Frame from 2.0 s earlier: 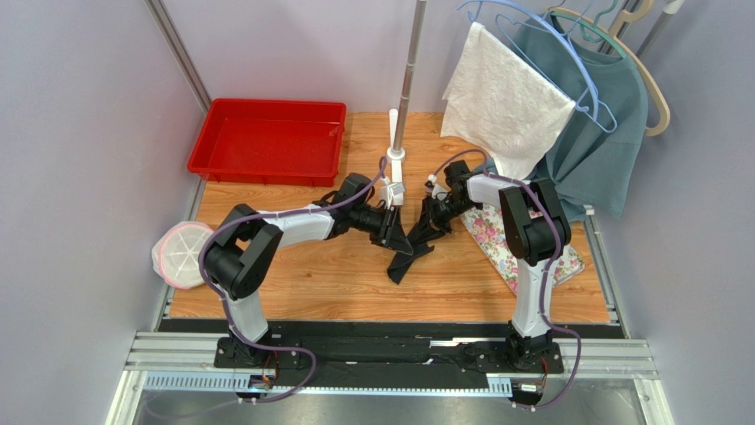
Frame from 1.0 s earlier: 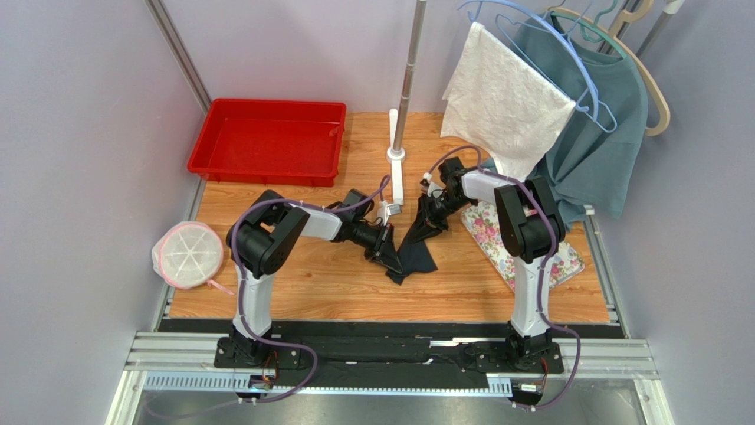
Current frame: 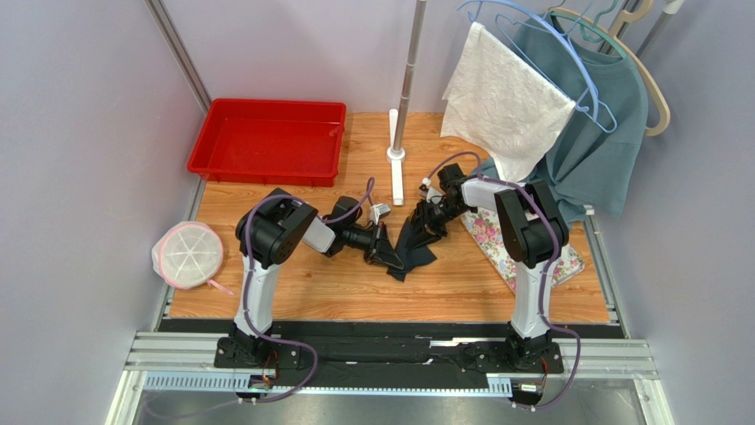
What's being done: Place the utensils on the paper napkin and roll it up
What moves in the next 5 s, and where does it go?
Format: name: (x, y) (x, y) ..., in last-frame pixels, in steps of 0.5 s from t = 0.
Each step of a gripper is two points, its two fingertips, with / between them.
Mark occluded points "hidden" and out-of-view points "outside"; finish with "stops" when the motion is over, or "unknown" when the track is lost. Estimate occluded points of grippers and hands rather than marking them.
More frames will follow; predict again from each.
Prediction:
robot's left gripper: (402, 266)/(402, 266) (407, 253)/(410, 253) (406, 272)/(406, 272) (406, 271)/(406, 271) (407, 268)/(407, 268) (408, 266)/(408, 266) (408, 266)/(408, 266) (408, 266)/(408, 266) (408, 265)/(408, 265) (398, 245)/(403, 244) (359, 221)/(374, 226)
robot's right gripper: (408, 245)/(411, 247) (408, 245)/(411, 246) (409, 244)/(412, 246) (402, 226)/(404, 227) (403, 239)/(405, 240) (414, 220)/(427, 225) (414, 228)/(426, 232) (413, 231)/(419, 233) (412, 233)/(412, 233) (414, 231)/(414, 231) (412, 226)/(412, 226)

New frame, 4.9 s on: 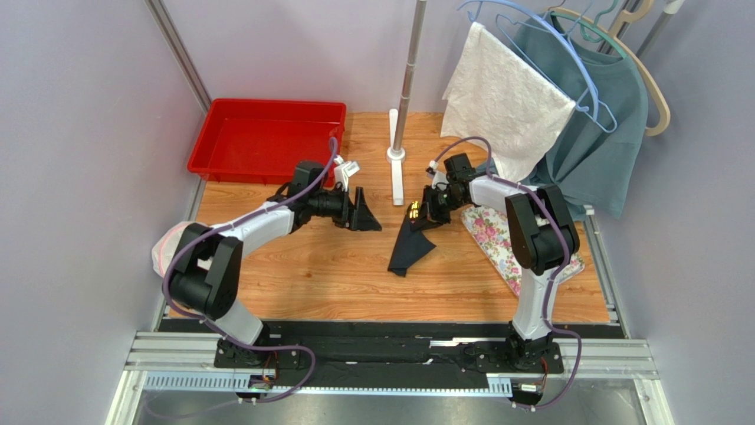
black napkin roll with utensils: (410, 242) (413, 240) (416, 234) (416, 224) (401, 214) (388, 220) (383, 231) (382, 233) (382, 231) (378, 224) (376, 223)
robot's left gripper: (369, 225)/(382, 228) (345, 210)/(364, 216) (335, 194)/(355, 205) (330, 185)/(346, 203) (351, 205)/(358, 229) (367, 208)/(370, 234) (375, 211)/(374, 238) (375, 221)/(375, 227) (375, 223)/(375, 223) (370, 214)/(370, 214) (370, 215)/(370, 215)
robot's right gripper: (413, 229)/(413, 229) (411, 222)/(411, 222) (411, 219)/(411, 219) (408, 209)/(408, 209) (392, 200)/(392, 200) (378, 206)/(378, 206) (370, 216)/(370, 216) (371, 219)/(371, 219) (376, 216)/(381, 204) (403, 224)/(407, 210) (404, 219)/(404, 219)

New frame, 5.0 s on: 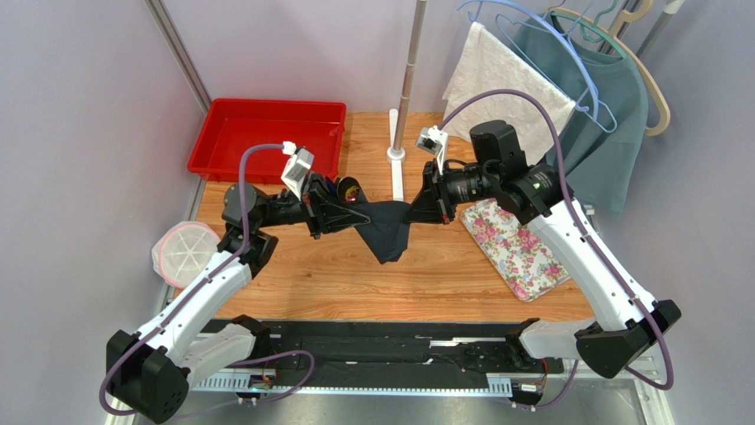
black napkin roll with utensils: (376, 223) (372, 222) (375, 215) (377, 207) (377, 205) (377, 206) (374, 206) (374, 206) (371, 205) (372, 202) (377, 199)
robot's left gripper: (370, 215)/(370, 215) (370, 214)/(370, 214) (370, 208)/(370, 208) (370, 199)/(370, 199) (371, 197)/(371, 197) (370, 198)/(370, 198) (370, 200)/(370, 200) (369, 198)/(369, 198) (369, 196)/(369, 196) (370, 197)/(370, 197) (371, 190)/(371, 190)
robot's right gripper: (403, 218)/(403, 218) (382, 223)/(382, 223) (399, 216)/(403, 210) (409, 229)/(415, 219) (404, 236)/(405, 234) (402, 233)/(402, 233) (397, 232)/(399, 229) (400, 217)/(402, 214) (393, 213)/(393, 213) (392, 214)/(393, 213) (409, 197)/(416, 190)

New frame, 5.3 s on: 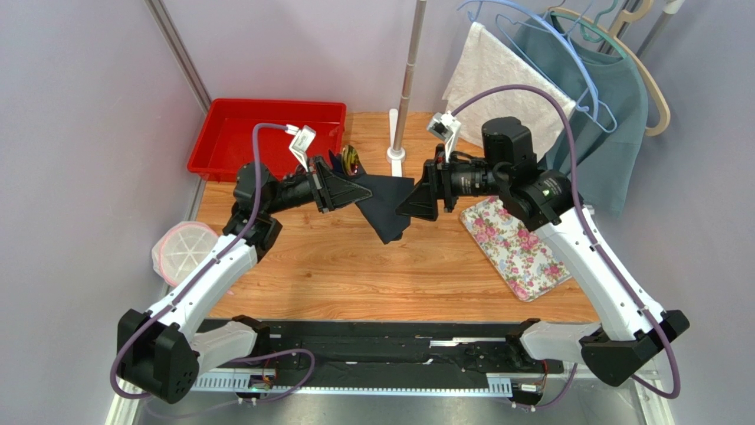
black napkin roll with utensils: (377, 198) (371, 201) (369, 203) (370, 205) (370, 201) (372, 181) (365, 172) (353, 171) stops
robot's left gripper: (371, 190)/(371, 190) (371, 194)/(371, 194) (372, 197)/(372, 197) (372, 200)/(372, 200) (369, 188)/(369, 193) (352, 173)/(358, 180) (346, 176)/(352, 179) (349, 176)/(354, 172) stops
robot's right gripper: (396, 210)/(406, 196) (380, 221)/(391, 205) (374, 227)/(378, 216) (370, 227)/(371, 225) (371, 222)/(371, 221) (371, 205)/(371, 205) (362, 194)/(362, 193) (351, 194)/(351, 194) (347, 192)/(347, 192) stops

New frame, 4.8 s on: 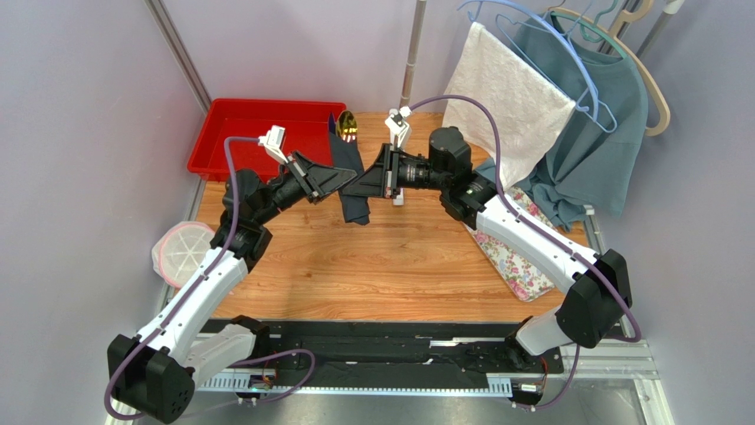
black napkin roll with utensils: (349, 169) (347, 170) (332, 149) (319, 126) (317, 130) (321, 143) stops
robot's left gripper: (355, 172)/(355, 172) (351, 173)/(351, 173) (335, 152)/(335, 152) (317, 126)/(317, 126) (319, 127)/(319, 127) (325, 148)/(325, 148) (328, 149)/(328, 149) (330, 150)/(331, 150) (326, 153)/(331, 149) (318, 151)/(326, 147) (315, 152)/(321, 149)
robot's right gripper: (344, 191)/(345, 191) (346, 199)/(353, 198) (372, 187)/(387, 187) (390, 186)/(406, 186) stops

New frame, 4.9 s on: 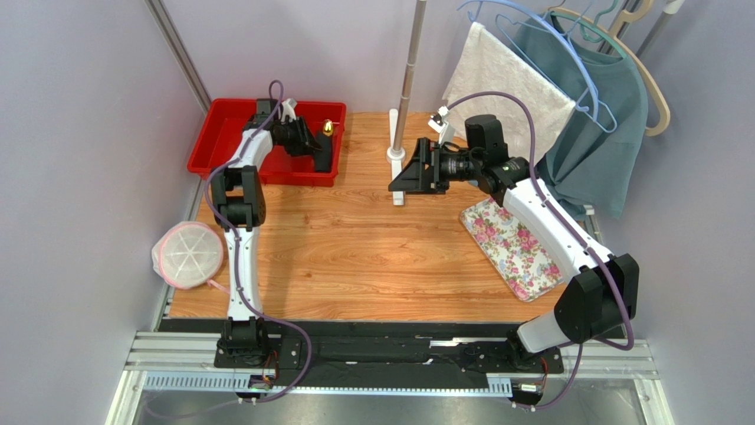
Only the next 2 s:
robot's left gripper: (314, 152)/(322, 148) (318, 148)/(321, 147) (323, 151)/(329, 149) (304, 137)/(322, 131) (268, 109)/(298, 112)
robot's right gripper: (390, 187)/(406, 190) (390, 187)/(405, 191) (390, 187)/(405, 190) (395, 179)/(411, 182) (434, 171)/(456, 171)

